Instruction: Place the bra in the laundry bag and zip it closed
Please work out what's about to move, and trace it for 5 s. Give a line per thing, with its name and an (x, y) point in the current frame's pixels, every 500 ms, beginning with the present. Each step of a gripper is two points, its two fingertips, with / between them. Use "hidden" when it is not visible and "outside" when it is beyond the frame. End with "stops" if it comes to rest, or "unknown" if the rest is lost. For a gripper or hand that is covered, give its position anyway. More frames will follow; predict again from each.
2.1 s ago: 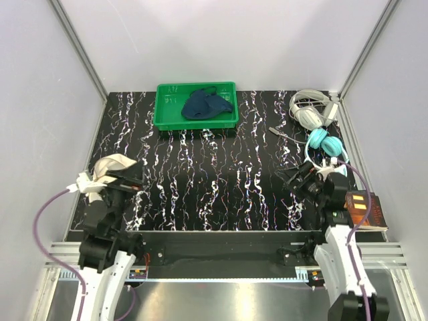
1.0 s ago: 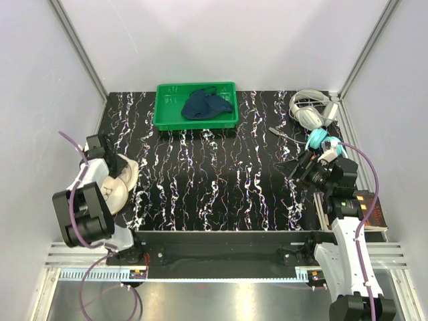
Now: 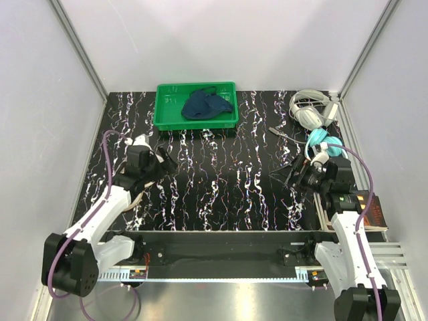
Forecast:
cream round laundry bag: (134, 182) (136, 183) (168, 181) (175, 182) (176, 182) (176, 180) (179, 177) (183, 173) (192, 185) (198, 191) (199, 191)
robot's left gripper: (158, 172)/(175, 165) (155, 157)/(158, 155) (189, 185)/(194, 184) (164, 173)/(175, 168) (163, 196)/(175, 190) (158, 192)/(174, 184) (159, 192)/(172, 186) (169, 180)/(169, 180) (169, 184)/(180, 180) (169, 205)/(179, 194) (165, 204)/(174, 192)
robot's right gripper: (270, 174)/(282, 180) (263, 178)/(275, 182) (243, 183)/(259, 185) (221, 184)/(237, 183) (190, 192)/(205, 189) (187, 189)/(200, 187) (188, 184)/(198, 184) (200, 174)/(200, 174) (215, 190)/(215, 190) (228, 190)/(228, 190) (228, 191)/(228, 191)

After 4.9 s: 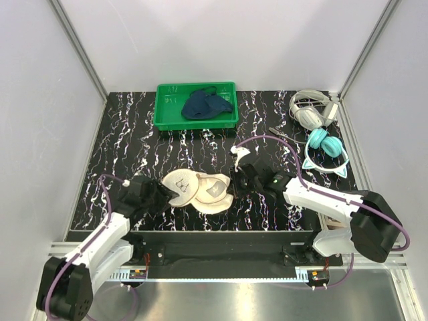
cream round laundry bag: (199, 191) (199, 191) (197, 189) (192, 178) (193, 178) (190, 179) (208, 179) (226, 189) (232, 193) stops
robot's left gripper: (169, 204)/(176, 194) (162, 204)/(170, 193) (163, 190)/(163, 190) (165, 156)/(165, 156) (167, 153)/(167, 153) (167, 154)/(168, 154) (157, 155)/(169, 152) (175, 142)/(191, 138) (196, 111)/(209, 107) (207, 108)/(217, 102) (215, 104)/(215, 104)
robot's right gripper: (228, 191)/(228, 191) (228, 193)/(228, 193) (225, 194)/(225, 194) (208, 202)/(213, 201) (191, 188)/(206, 173) (178, 176)/(182, 172) (215, 159)/(215, 159) (246, 171)/(249, 173) (261, 173)/(277, 186) (270, 178)/(287, 190) (272, 177)/(289, 189)

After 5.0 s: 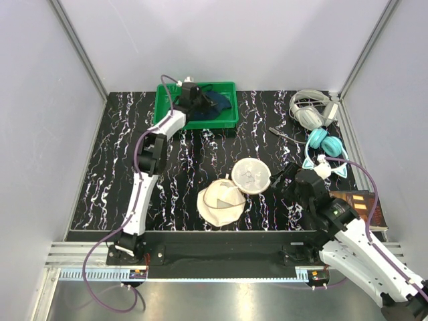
navy blue bra: (206, 104) (195, 73) (162, 163) (133, 194) (124, 202) (151, 198) (170, 196) (170, 193) (174, 197) stops
robot's left gripper: (215, 102)/(215, 102) (184, 55)/(184, 55) (160, 148)/(160, 148) (120, 180)/(120, 180) (137, 177)/(137, 177) (143, 177)/(166, 172) (165, 182)/(181, 176) (182, 189)/(188, 186) (186, 191)/(190, 187) (171, 185)/(182, 177) (155, 179)/(172, 170)
robot's right gripper: (272, 177)/(289, 189) (259, 174)/(279, 179) (218, 164)/(234, 160) (181, 166)/(198, 163) (182, 167)/(200, 166) (192, 167)/(210, 167) (190, 169)/(208, 170) (191, 178)/(208, 179) (192, 186)/(209, 188) (189, 191)/(204, 195) (189, 196)/(203, 201)

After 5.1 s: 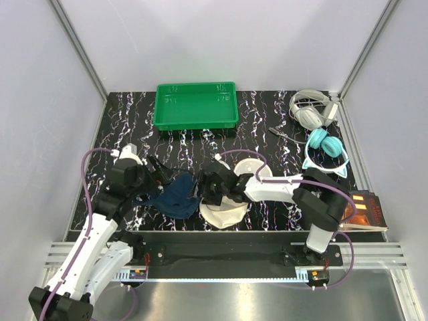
navy blue bra: (174, 197) (168, 195) (188, 188) (205, 207) (213, 216) (203, 205) (182, 174) (173, 160) (173, 155) (176, 158) (172, 150)
robot's left gripper: (154, 181)/(172, 171) (145, 178)/(165, 168) (165, 167)/(183, 166) (190, 167)/(203, 181) (206, 182)/(213, 198) (209, 191)/(209, 191) (165, 155)/(165, 155) (148, 145)/(148, 145) (153, 144)/(153, 144) (158, 149)/(158, 149) (149, 140)/(149, 140)
robot's right gripper: (189, 196)/(202, 201) (186, 192)/(187, 192) (198, 176)/(198, 176) (212, 194)/(212, 194) (216, 199)/(216, 199) (217, 201)/(219, 189) (214, 181)/(226, 165) (195, 178)/(198, 157) (189, 170)/(192, 146) (188, 169)/(190, 144) (189, 185)/(186, 163)

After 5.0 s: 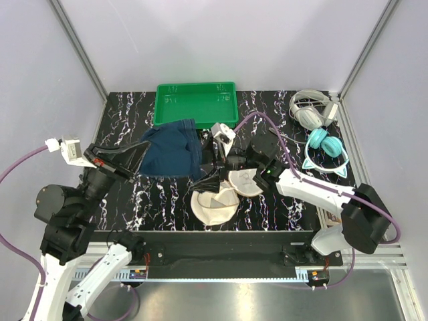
navy blue bra: (172, 150) (166, 148) (163, 149) (159, 154) (167, 173) (169, 186) (170, 189) (173, 191) (175, 192) (175, 193) (172, 194)
robot's left gripper: (149, 139)/(149, 139) (140, 137)/(140, 137) (138, 136)/(138, 136) (134, 144)/(134, 144) (150, 170)/(150, 170) (155, 187)/(155, 187) (158, 194)/(158, 194) (153, 203)/(163, 193) (144, 194)/(160, 179) (159, 193)/(167, 188) (159, 191)/(159, 191)
robot's right gripper: (189, 186)/(186, 164) (185, 186)/(182, 171) (183, 194)/(181, 184) (182, 189)/(182, 189) (176, 189)/(176, 189) (172, 188)/(172, 188) (165, 179)/(170, 181) (173, 190)/(184, 190) (171, 187)/(182, 186) (172, 185)/(182, 184) (162, 194)/(173, 193)

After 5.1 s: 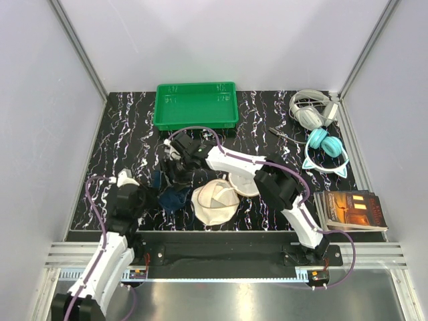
navy blue bra: (171, 194) (171, 191) (169, 188) (166, 186) (162, 185) (160, 186) (160, 186) (162, 187) (165, 189) (166, 189) (169, 187)
robot's right gripper: (161, 194)/(172, 193) (157, 183)/(169, 186) (171, 192)/(188, 190) (178, 204)/(196, 196) (179, 212)/(192, 206) (182, 212)/(191, 210) (185, 211)/(185, 211) (166, 190)/(166, 190) (160, 187)/(160, 187) (162, 191)/(175, 186) (163, 180)/(182, 172)

